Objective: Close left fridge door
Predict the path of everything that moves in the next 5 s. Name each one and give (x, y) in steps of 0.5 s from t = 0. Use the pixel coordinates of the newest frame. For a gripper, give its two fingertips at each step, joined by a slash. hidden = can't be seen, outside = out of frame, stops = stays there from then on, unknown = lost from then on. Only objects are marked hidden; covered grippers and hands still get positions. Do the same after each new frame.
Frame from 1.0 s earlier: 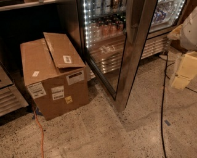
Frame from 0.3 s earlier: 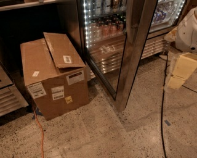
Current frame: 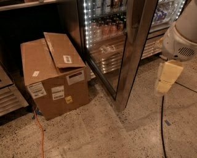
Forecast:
steel-framed glass fridge door: (118, 42) (118, 42) (118, 42) (123, 43) (139, 46) (142, 47) (146, 49) (148, 50) (148, 50) (148, 50) (150, 51)
robot gripper with yellow fingers: (155, 45)/(160, 94) (147, 53)/(153, 99) (144, 54)/(151, 99) (130, 55)/(138, 101) (117, 52)/(128, 103) (118, 53)/(128, 103) (119, 54)/(128, 102) (119, 55)/(129, 102) (116, 56)/(130, 101) (113, 56)/(132, 100) (112, 55)/(135, 99)

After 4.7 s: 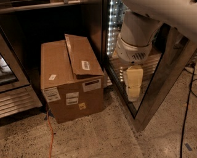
steel-framed glass fridge door: (148, 50) (151, 52) (163, 62) (151, 58) (141, 57) (134, 57) (134, 59) (132, 59) (129, 60) (103, 55) (93, 54)
robot gripper with yellow fingers: (112, 56)/(133, 100) (112, 54)/(135, 99) stops

